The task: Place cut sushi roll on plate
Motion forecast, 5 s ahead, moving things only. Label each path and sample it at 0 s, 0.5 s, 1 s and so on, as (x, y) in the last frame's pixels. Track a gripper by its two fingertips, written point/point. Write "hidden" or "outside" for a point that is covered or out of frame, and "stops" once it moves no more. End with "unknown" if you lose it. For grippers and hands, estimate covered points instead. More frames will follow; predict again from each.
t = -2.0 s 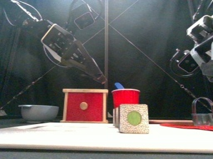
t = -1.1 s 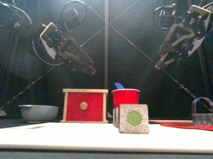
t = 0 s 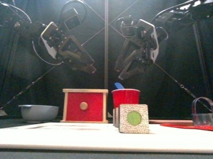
toy sushi piece with red center: (122, 117) (122, 117) (135, 110) (147, 104) (157, 108) (159, 117) stops
toy sushi piece with red center: (125, 118) (125, 118) (125, 118) (125, 118) (125, 118) (125, 118) (125, 118) (125, 118) (127, 116) (159, 91) (170, 117)
left gripper: (93, 62)/(95, 72) (90, 67)/(92, 75) (87, 75)/(87, 80) (83, 83)/(82, 85) (81, 83)/(81, 87) (80, 82)/(81, 88) (80, 83)/(81, 89) (75, 88)/(76, 93) (74, 89)/(75, 95) (72, 90)/(73, 97) (71, 93)/(71, 98)
right gripper: (116, 70)/(120, 79) (124, 99)/(126, 98) (133, 99)/(136, 98) (143, 98)/(147, 98) (152, 105)/(159, 105) (151, 115)/(167, 116) (151, 87)/(157, 96) (127, 105)/(128, 105) (128, 114)/(129, 114) (158, 90)/(161, 91) (166, 117)/(175, 117)

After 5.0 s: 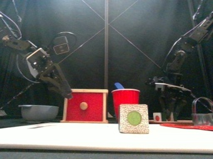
small green toy sushi piece: hidden hidden hidden hidden hidden (185, 104) (187, 111) (187, 116) (187, 119) stops
toy sushi piece with green center: (134, 119) (134, 119) (134, 119) (133, 119) (133, 119) (133, 119) (133, 119) (133, 119) (133, 118) (144, 104) (178, 96)
left gripper: (71, 93)/(71, 98) (72, 91)/(73, 97) (72, 91)/(72, 97) (70, 93)/(71, 99) (70, 93)/(71, 99) (70, 93)/(71, 99) (71, 93)/(71, 99) (72, 92)/(72, 98) (72, 91)/(72, 97) (70, 94)/(70, 99) (67, 96)/(67, 102)
right gripper: (166, 118)/(175, 118) (163, 91)/(169, 96) (143, 101)/(146, 102) (133, 116)/(133, 115) (138, 115)/(139, 114) (178, 106)/(180, 106) (175, 104)/(177, 107) (153, 93)/(152, 103) (136, 95)/(134, 104) (145, 102)/(145, 102) (178, 94)/(180, 95)

